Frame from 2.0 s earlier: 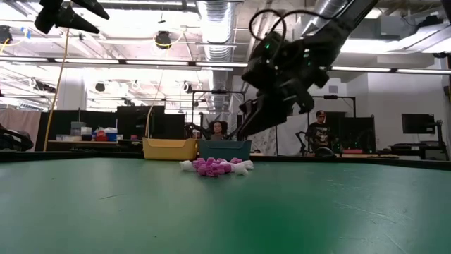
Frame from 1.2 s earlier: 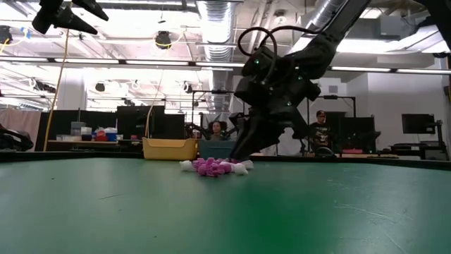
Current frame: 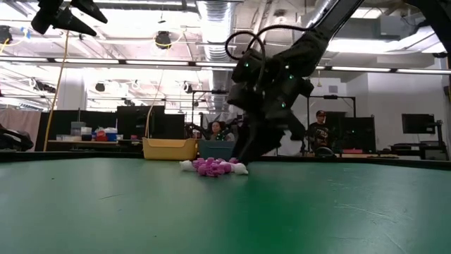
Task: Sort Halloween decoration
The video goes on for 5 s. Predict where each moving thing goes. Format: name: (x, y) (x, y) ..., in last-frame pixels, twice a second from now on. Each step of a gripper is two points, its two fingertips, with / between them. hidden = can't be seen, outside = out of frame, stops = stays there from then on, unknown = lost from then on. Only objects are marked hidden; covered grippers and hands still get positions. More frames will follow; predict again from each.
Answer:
purple Halloween toy: (233, 162) (233, 162) (232, 162) (193, 126) (147, 85) hidden hidden hidden hidden hidden hidden
white ghost toy: (247, 164) (252, 164) (252, 164) (258, 164) (265, 164) stops
robot's left gripper: (97, 34)/(107, 23) (97, 34)/(107, 23) (97, 34)/(107, 23) (98, 34)/(108, 23) (100, 33)/(109, 20) (103, 31)/(108, 16) (102, 29)/(105, 10) stops
robot's right gripper: (237, 167)/(229, 165) (238, 172)/(231, 171) (236, 173)/(234, 173) (226, 135)/(225, 135) (171, 86)/(172, 87) (56, 48)/(58, 49) outside outside outside outside outside

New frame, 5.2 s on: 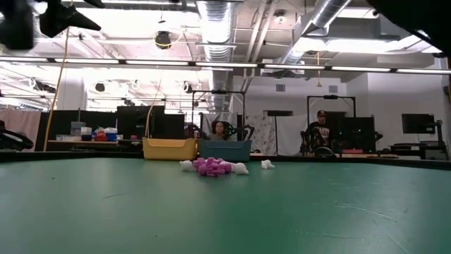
robot's left gripper: (102, 29)/(106, 9) (101, 30)/(106, 10) (101, 30)/(106, 11) (101, 30)/(106, 12) (102, 30)/(105, 11) (102, 30)/(105, 11) (103, 30)/(108, 12) (104, 31)/(111, 16) (102, 32)/(111, 18) stops
robot's right gripper: outside outside outside outside outside outside (237, 23)/(234, 32) outside (299, 43)/(297, 50) (252, 108)/(253, 113) (212, 144)/(217, 149)

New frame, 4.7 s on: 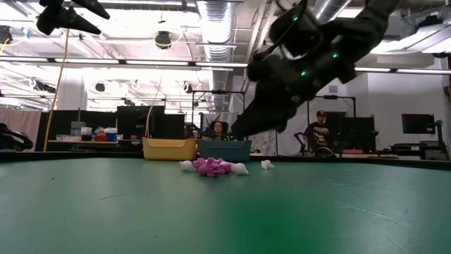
purple Halloween toy: (218, 164) (218, 164) (217, 164) (214, 164) (219, 164) (214, 134) (185, 78) (86, 42) hidden hidden hidden
robot's left gripper: (102, 33)/(110, 19) (101, 34)/(109, 21) (101, 34)/(109, 21) (101, 34)/(109, 21) (101, 34)/(109, 21) (101, 34)/(109, 21) (105, 30)/(111, 14) (109, 16)/outside (107, 5)/outside stops
robot's right gripper: (233, 128)/(235, 134) (208, 152)/(214, 157) (213, 158)/(221, 160) (204, 174)/(214, 173) (214, 172)/(217, 171) (205, 129)/(206, 129) (176, 75)/(177, 75) (76, 33)/(77, 34) outside outside outside

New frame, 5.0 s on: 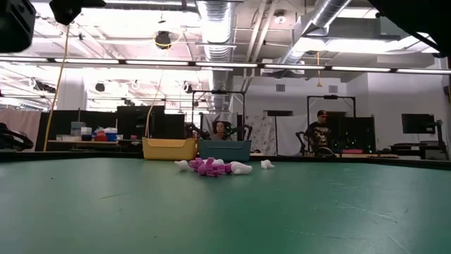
robot's left gripper: (107, 5)/outside (107, 5)/outside (106, 6)/outside (106, 6)/outside (106, 6)/outside (106, 6)/outside (107, 7)/outside (110, 12)/outside (107, 19)/(113, 4) (106, 21)/(112, 6) (105, 23)/(111, 9)
robot's right gripper: outside outside outside outside outside outside outside outside (291, 45)/(291, 50) (247, 102)/(249, 107) (197, 134)/(202, 139)

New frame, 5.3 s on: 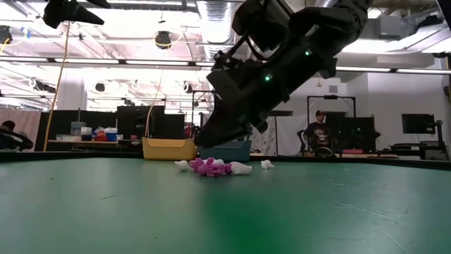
purple Halloween toy: (197, 164) (197, 164) (197, 164) (197, 164) (201, 164) (176, 131) (133, 47) (40, 22) hidden hidden hidden
robot's left gripper: (105, 23)/(111, 10) (105, 23)/(111, 9) (104, 25)/(110, 11) (104, 25)/(110, 11) (104, 26)/(110, 12) (103, 26)/(110, 13) (107, 20)/(111, 4) (110, 1)/outside outside outside outside
robot's right gripper: (197, 143)/(204, 145) (194, 141)/(201, 144) (192, 144)/(205, 149) (192, 167)/(204, 169) (201, 169)/(202, 169) (176, 131)/(176, 132) (131, 47)/(132, 48) (48, 10)/(50, 11) outside outside outside

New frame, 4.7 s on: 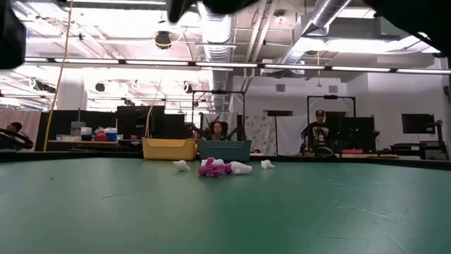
robot's left gripper: outside outside outside outside outside outside (95, 2)/outside (92, 6)/outside stops
robot's right gripper: outside outside outside outside outside outside (302, 46)/(301, 48) (264, 101)/(262, 103) (226, 128)/(218, 133) (214, 166)/(208, 168) (220, 180)/(218, 178)

